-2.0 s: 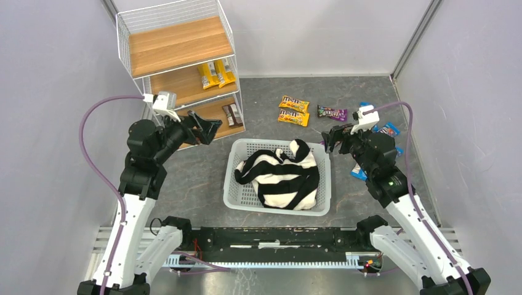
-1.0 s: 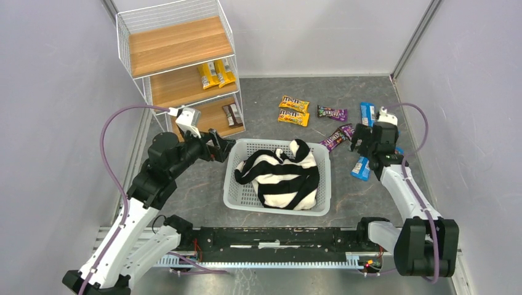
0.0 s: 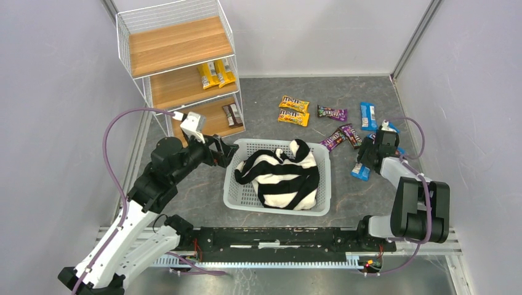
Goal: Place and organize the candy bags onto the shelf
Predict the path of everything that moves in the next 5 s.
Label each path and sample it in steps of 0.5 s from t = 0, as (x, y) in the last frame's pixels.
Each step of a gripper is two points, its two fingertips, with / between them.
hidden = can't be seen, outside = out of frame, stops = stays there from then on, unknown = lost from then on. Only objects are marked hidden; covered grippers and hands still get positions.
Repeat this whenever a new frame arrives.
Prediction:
blue candy bag with white label: (363, 165) (363, 165) (360, 162) (350, 146) (321, 117) (311, 112) (301, 107) (301, 107) (294, 109) (262, 95) (217, 43)
robot's left gripper: (217, 138)/(237, 144) (217, 136)/(238, 142) (222, 135)/(243, 139) (246, 138)/(262, 138) (275, 141)/(290, 140) (291, 130)/(305, 131) (289, 129)/(303, 129) (292, 125)/(302, 126) (300, 121)/(300, 121) (268, 100)/(268, 100) (224, 43)/(224, 43)
robot's right gripper: (358, 159)/(372, 165) (358, 159)/(371, 163) (356, 158)/(366, 161) (348, 143)/(356, 146) (312, 113)/(319, 114) (297, 107)/(302, 108) (297, 105)/(302, 107) (296, 105)/(301, 106) (296, 104)/(303, 106) (308, 96)/(325, 95) (316, 99)/(337, 98)

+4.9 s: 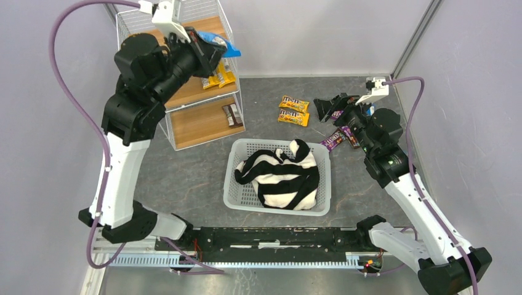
blue candy bag with white label: (219, 45) (211, 31) stops
blue candy bag with white label: (368, 116) hidden hidden hidden hidden (368, 116) (368, 116) (367, 116) (366, 118) (362, 120) (352, 120)
robot's left gripper: (226, 47)/(226, 47) (214, 31)/(214, 31) (216, 34)/(216, 34) (210, 41)/(215, 38) (194, 46)/(210, 39) (197, 54)/(213, 48) (232, 104)/(248, 106) (233, 123)/(248, 125) (236, 121)/(251, 125) (242, 126)/(257, 128) (265, 131)/(279, 133)
robot's right gripper: (316, 98)/(337, 97) (322, 102)/(345, 101) (321, 105)/(345, 103) (322, 106)/(346, 105) (323, 112)/(348, 112) (347, 112)/(370, 116) (362, 109)/(382, 114) (360, 116)/(378, 116) (360, 116)/(372, 117) (357, 122)/(365, 124) (350, 120)/(357, 124)

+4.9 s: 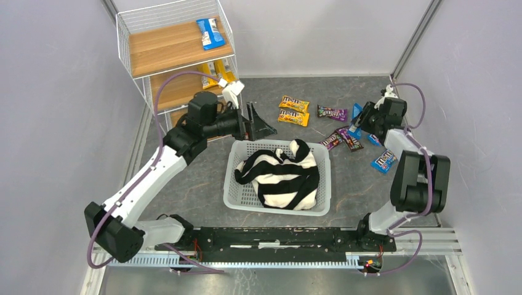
blue candy bag with white label: (356, 121) (318, 115) (310, 115) (307, 116) (288, 116) (228, 57) (182, 30) (181, 36) (189, 38) stops
robot's left gripper: (262, 130)/(276, 131) (293, 138)/(309, 141) (299, 135)/(312, 137) (309, 130)/(310, 130) (293, 130)/(293, 130) (238, 69)/(238, 69) (186, 33)/(186, 33) (190, 44)/(190, 44) (195, 47)/(195, 47) (180, 48)/(193, 40) (194, 61)/(215, 56)
robot's right gripper: (352, 120)/(359, 124) (316, 115)/(322, 117) (307, 116)/(312, 117) (307, 115)/(312, 117) (311, 110)/(326, 110) (320, 106)/(339, 105) (322, 110)/(342, 109) (323, 110)/(343, 109) (322, 110)/(342, 109) (326, 110)/(347, 110) (361, 120)/(382, 127)

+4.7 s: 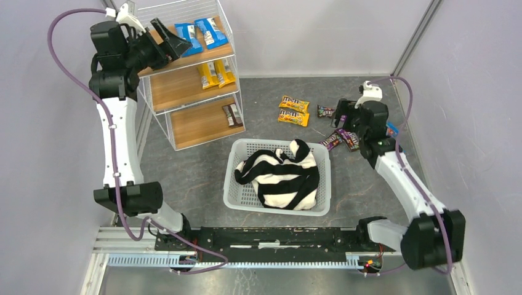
blue M&M's bag: (383, 134) (383, 134) (383, 134) (381, 134) (373, 134) (357, 129) (332, 122) (316, 123) (305, 126) (264, 86) (187, 31)
robot's left gripper: (175, 53)/(192, 44) (208, 73)/(231, 72) (240, 97)/(256, 105) (261, 112)/(275, 121) (265, 115)/(279, 121) (282, 123)/(296, 127) (308, 133)/(325, 137) (308, 139)/(315, 141) (301, 141)/(301, 141) (247, 93)/(247, 93) (196, 45)/(196, 45)
robot's right gripper: (334, 114)/(356, 116) (375, 116)/(395, 126) (375, 125)/(392, 134) (376, 129)/(388, 135) (370, 134)/(375, 137) (360, 125)/(362, 126) (323, 118)/(325, 119) (310, 123)/(312, 124) (304, 128)/(315, 129) (320, 98)/(343, 95) (331, 99)/(356, 97)

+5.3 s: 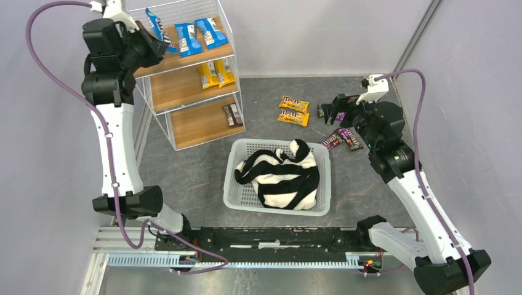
blue M&M's bag: (161, 31) (168, 39) (168, 42) stops
blue M&M's bag: hidden hidden hidden hidden hidden hidden (387, 158) (387, 158) (381, 156) (371, 149) (359, 136)
robot's left gripper: (168, 44)/(168, 44) (170, 51)/(170, 51) (167, 53)/(172, 47) (159, 54)/(166, 47) (154, 51)/(166, 41) (139, 37)/(154, 25) (236, 73)/(252, 74) (256, 100)/(273, 110) (262, 103)/(282, 113) (262, 113)/(282, 122) (278, 121)/(295, 126)
robot's right gripper: (323, 104)/(348, 101) (320, 106)/(343, 104) (319, 108)/(342, 105) (318, 109)/(342, 106) (320, 110)/(343, 107) (330, 114)/(355, 113) (374, 137)/(396, 146) (384, 152)/(405, 162) (379, 151)/(393, 158) (371, 144)/(378, 149) (361, 134)/(366, 138)

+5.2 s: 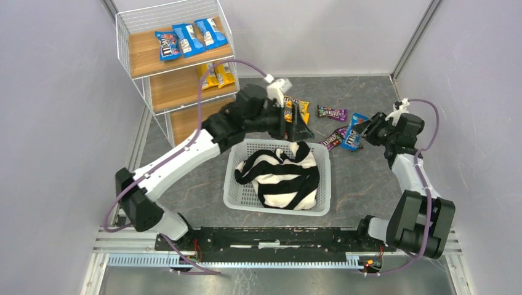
blue M&M's bag: (355, 132) (336, 123) (324, 121) (305, 113) (244, 69) (184, 20) hidden hidden hidden hidden hidden
robot's left gripper: (297, 132)/(313, 136) (313, 144)/(329, 148) (311, 136)/(320, 138) (308, 137)/(308, 137) (245, 78)/(245, 78) (170, 38)/(170, 38) (148, 51)/(148, 51) (151, 59)/(151, 59) (154, 58)/(154, 58) (149, 52)/(149, 52) (148, 49)/(148, 49)
robot's right gripper: (353, 127)/(357, 130) (326, 118)/(330, 120) (319, 118)/(322, 120) (314, 118)/(321, 123) (321, 100)/(335, 100) (313, 115)/(327, 116) (307, 121)/(322, 122) stops

